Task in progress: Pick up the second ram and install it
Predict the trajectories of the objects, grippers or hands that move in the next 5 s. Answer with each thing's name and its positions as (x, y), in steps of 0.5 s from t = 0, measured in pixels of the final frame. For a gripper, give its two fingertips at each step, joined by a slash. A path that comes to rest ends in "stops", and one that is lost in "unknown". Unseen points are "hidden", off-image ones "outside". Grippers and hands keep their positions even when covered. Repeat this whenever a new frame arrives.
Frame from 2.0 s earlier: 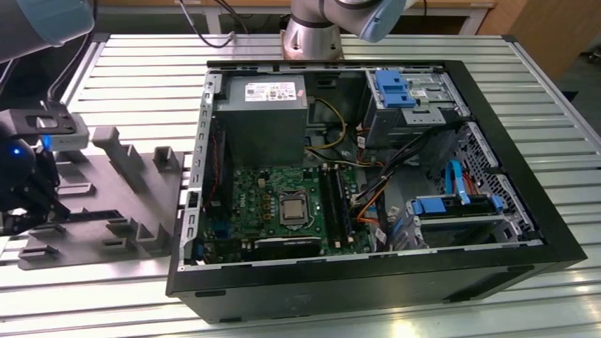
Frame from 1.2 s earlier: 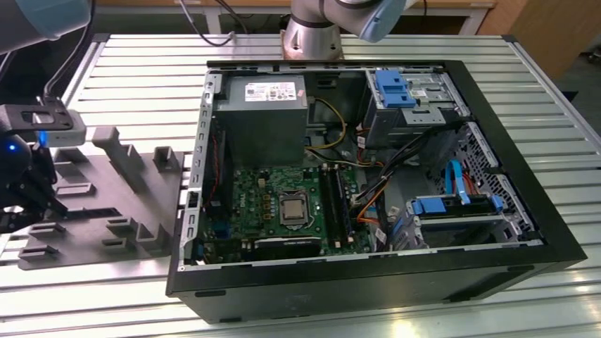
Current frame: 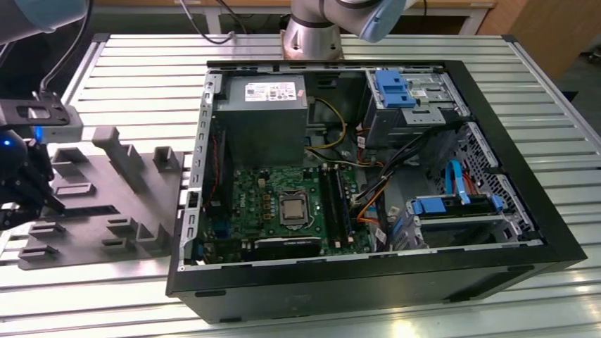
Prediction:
gripper: (57, 218)/(57, 219) (56, 217)/(56, 218) (55, 216)/(55, 217) (54, 215)/(54, 216) (53, 214)/(53, 215) (52, 214)/(52, 215) (51, 213)/(51, 214) (50, 212)/(50, 213) stops

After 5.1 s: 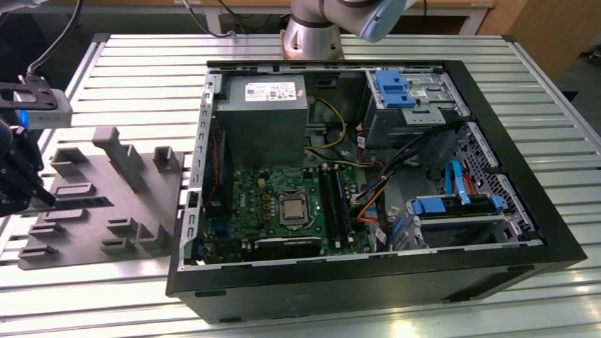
RAM stick: (66, 205) (65, 204) (64, 203) (63, 202) (62, 201) (61, 200) (60, 198) (58, 196) (57, 195) stops
gripper: (47, 210)/(47, 211) (47, 209)/(46, 210) (46, 208)/(45, 210) (45, 208)/(44, 209) (44, 207)/(43, 208) (42, 205)/(42, 207) (41, 204)/(40, 205) (39, 202)/(39, 203) (37, 200)/(37, 201) stops

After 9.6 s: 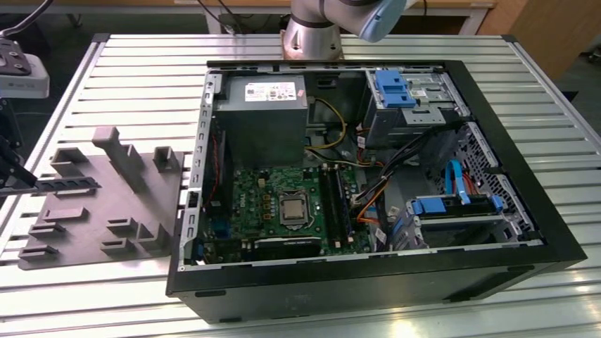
RAM stick: (49, 186) (48, 185) (47, 184) (47, 184) (46, 183) (45, 182) (44, 181) (43, 180) stops

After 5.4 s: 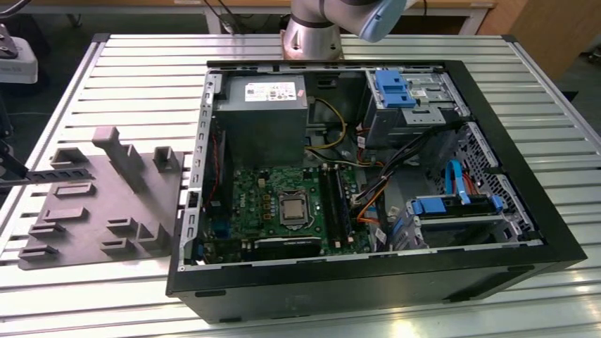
RAM stick: (40, 177) (39, 175) (37, 174) (36, 173) (34, 171) (33, 170) (32, 169) (30, 167) (29, 166) stops
gripper: (18, 182)/(18, 183) (17, 181)/(17, 183) (16, 180)/(15, 181) (14, 179)/(13, 180) (12, 177)/(11, 179) (11, 176)/(10, 178) (9, 175)/(9, 176) (8, 174)/(7, 175) (6, 172)/(6, 174) (4, 171)/(4, 172) (2, 169)/(2, 170)

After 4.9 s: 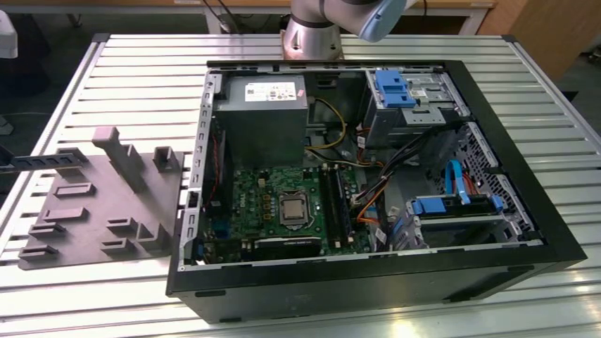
RAM stick: (26, 163) (25, 162) (23, 160) (21, 158) (19, 156) (18, 155) (16, 153) (15, 151) (13, 149) (11, 147) (10, 146)
gripper: (2, 169)/(2, 170) (1, 167)/(0, 169) outside outside outside outside outside outside outside stops

